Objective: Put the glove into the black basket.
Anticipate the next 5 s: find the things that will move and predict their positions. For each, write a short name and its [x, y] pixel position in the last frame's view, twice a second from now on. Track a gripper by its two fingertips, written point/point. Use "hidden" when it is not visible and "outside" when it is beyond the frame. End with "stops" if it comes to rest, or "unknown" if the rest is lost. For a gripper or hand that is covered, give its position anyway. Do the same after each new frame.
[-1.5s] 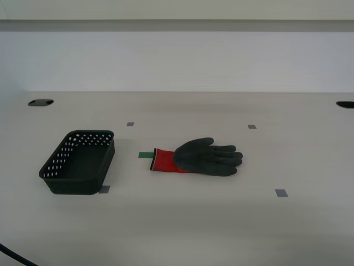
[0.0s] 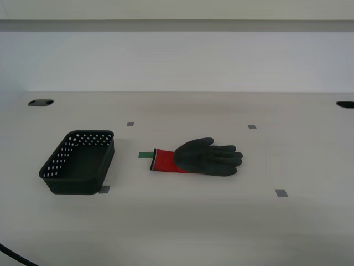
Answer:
dark gray glove with red cuff: [197, 158] [197, 158] [197, 158] [197, 158] [197, 158] [197, 158] [197, 158] [197, 163] [194, 137] [191, 111] [178, 95]
robot's left gripper: outside outside [125, 4]/[125, 4] [166, 90]/[166, 90] [213, 126]/[213, 126] [201, 147]/[212, 151] [195, 151]/[213, 159] [195, 161]/[213, 168] [204, 165]/[204, 165] [209, 125]/[209, 125] [164, 72]/[164, 72]

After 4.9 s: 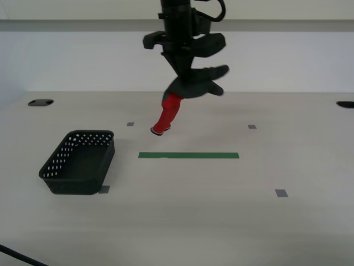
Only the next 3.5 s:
dark gray glove with red cuff: [189, 90] [134, 116] [79, 142] [82, 151] [86, 150] stops
robot's left gripper: [181, 80]/[181, 80] [79, 91]/[79, 91] [71, 135]/[71, 135] [74, 146]/[74, 146] [57, 144]/[77, 145] [76, 117]/[77, 117] stops

